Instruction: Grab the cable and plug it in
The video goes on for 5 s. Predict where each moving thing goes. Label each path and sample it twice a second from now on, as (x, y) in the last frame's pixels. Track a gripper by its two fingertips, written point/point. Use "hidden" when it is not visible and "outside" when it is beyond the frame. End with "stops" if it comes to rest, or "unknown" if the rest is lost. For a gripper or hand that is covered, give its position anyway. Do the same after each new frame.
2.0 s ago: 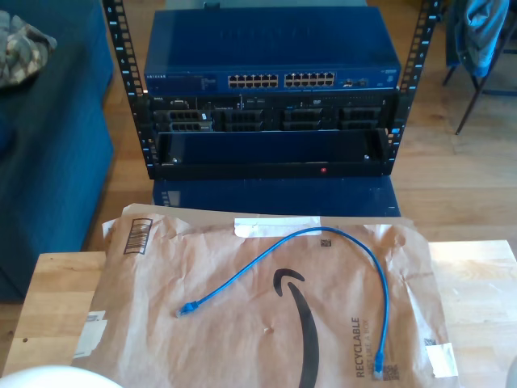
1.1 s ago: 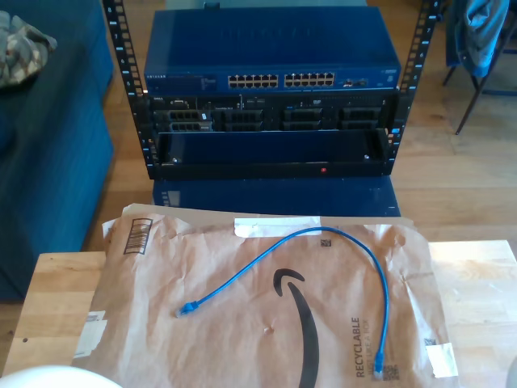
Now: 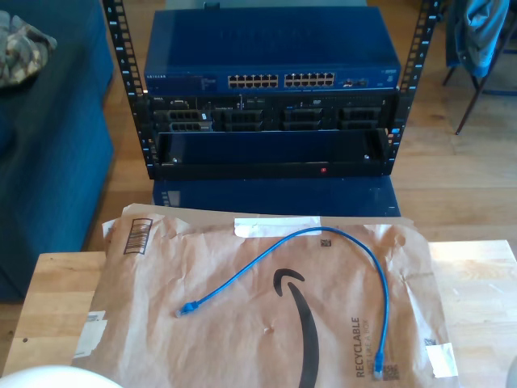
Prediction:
robot's left gripper: outside outside outside outside outside outside (23, 372)/(42, 323) (63, 294)/(75, 246) (64, 293)/(75, 246) (65, 297)/(76, 251) (65, 299)/(77, 252)
robot's right gripper: outside outside outside outside outside outside (442, 223)/(462, 276) (292, 168)/(310, 218) (220, 221)/(237, 265) (207, 261)/(226, 304) (199, 276)/(221, 316)

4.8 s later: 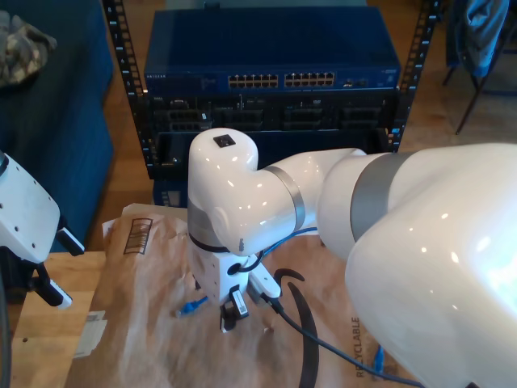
blue ethernet cable: (323, 229) (323, 229) (324, 229) (324, 230) (336, 227) (413, 243) (455, 260) (448, 267) (435, 264) (418, 249) (419, 243)
robot's left gripper: (65, 298)/(77, 251) (65, 299)/(77, 252) (64, 299)/(76, 252) (64, 299)/(76, 252) (64, 299)/(76, 252) (100, 268)/(107, 222) (215, 218)/(225, 173) (258, 155)/(270, 104) (277, 108)/(288, 53) (274, 86)/(281, 35) (280, 88)/(289, 37)
robot's right gripper: (204, 284)/(228, 324) (202, 280)/(221, 321) (206, 282)/(219, 314) (207, 289)/(213, 304) (210, 296)/(211, 300) (267, 236)/(268, 240) (387, 209)/(387, 213) (375, 186)/(374, 190) (355, 148)/(355, 152) (352, 133)/(352, 137) (352, 130)/(352, 134)

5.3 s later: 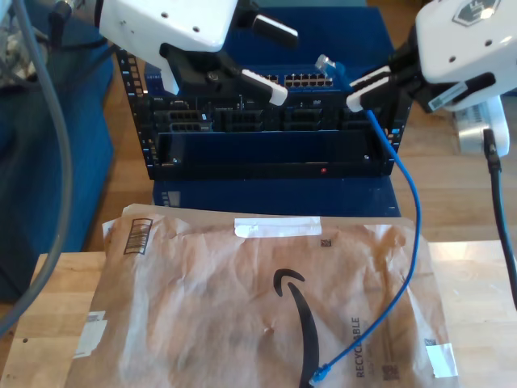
blue ethernet cable: (418, 222) (416, 200) (411, 215) (405, 230) (391, 232) (378, 230) (377, 231) (377, 232) (377, 234) (372, 237) (365, 238)
robot's left gripper: (277, 91)/(287, 42) (271, 104)/(281, 55) (269, 103)/(280, 51) (270, 100)/(279, 48) (270, 104)/(279, 55) (271, 105)/(279, 59) (274, 102)/(278, 66) (274, 97)/(277, 72) (275, 93)/(276, 78) (275, 92)/(276, 82) (276, 91)/(276, 84)
robot's right gripper: (356, 95)/(356, 99) (357, 59)/(357, 64) (351, 89)/(351, 93) (342, 108)/(342, 112) (321, 103)/(321, 106) (310, 100)/(310, 103) (307, 103)/(307, 106) (307, 107)/(307, 111) (307, 108)/(307, 112) (307, 108)/(306, 111) (300, 113)/(300, 116)

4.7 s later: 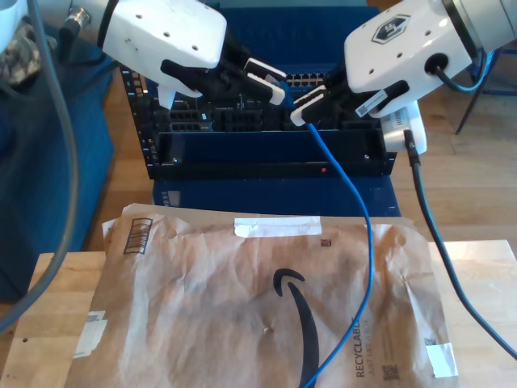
blue ethernet cable: (370, 238) (362, 238) (347, 240) (360, 216) (369, 212) (393, 202) (394, 196) (396, 192) (394, 184) (391, 189) (403, 190)
robot's left gripper: (275, 93)/(276, 82) (276, 90)/(277, 85) (279, 92)/(279, 87) (254, 55)/(255, 53) (251, 49)/(254, 48) (247, 29)/(251, 29) (240, 17)/(246, 18) (233, 8)/(240, 8) outside (235, 10)/(242, 11) (243, 12)/(250, 13)
robot's right gripper: (299, 112)/(299, 116) (300, 113)/(300, 116) (337, 74)/(335, 130) (338, 0)/(338, 87) outside/(329, 72) outside/(316, 78) outside/(290, 62) outside/(282, 70) outside/(278, 61) outside/(267, 52) outside/(267, 39)

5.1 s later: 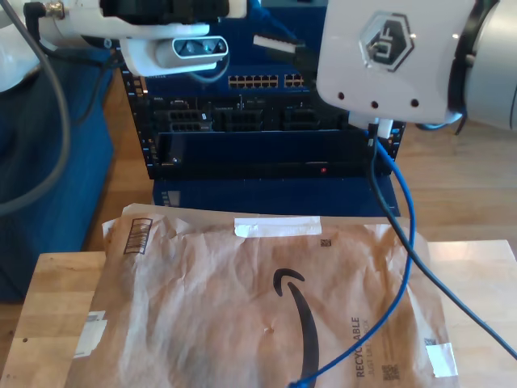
blue ethernet cable: (406, 190) (441, 182) (446, 184) (456, 191) (515, 200) (515, 232) (515, 240) (513, 249) (513, 267) (510, 276) (505, 282)
robot's left gripper: (243, 12)/(250, 13) (243, 14)/(250, 15) (219, 20)/(260, 23) (225, 53)/(242, 58) (154, 132)/(151, 127) (20, 260)/(23, 236) outside outside outside outside outside
robot's right gripper: outside/(267, 38) (267, 5)/(265, 27) (268, 6)/(267, 18) (275, 28)/(273, 39) (409, 55)/(406, 63) (409, 123)/(408, 130) (409, 134)/(407, 141) (408, 146)/(406, 153) (409, 163)/(408, 170) (410, 176)/(409, 183) (404, 188)/(403, 194)

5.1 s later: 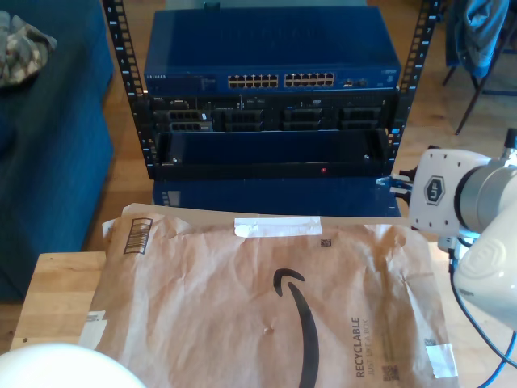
blue ethernet cable: (503, 281) (486, 265) (470, 248) (454, 225) (446, 227) (433, 219) (425, 215) (417, 212) (410, 208) (409, 205) (408, 202)
robot's right gripper: (404, 185)/(403, 191) (388, 161)/(387, 167) (361, 154)/(361, 160) (339, 126)/(339, 132) (322, 137)/(322, 142) (323, 118)/(323, 124) (311, 85)/(311, 91) (320, 99)/(320, 104) (314, 93)/(314, 97) (329, 98)/(328, 102) (335, 92)/(334, 96)

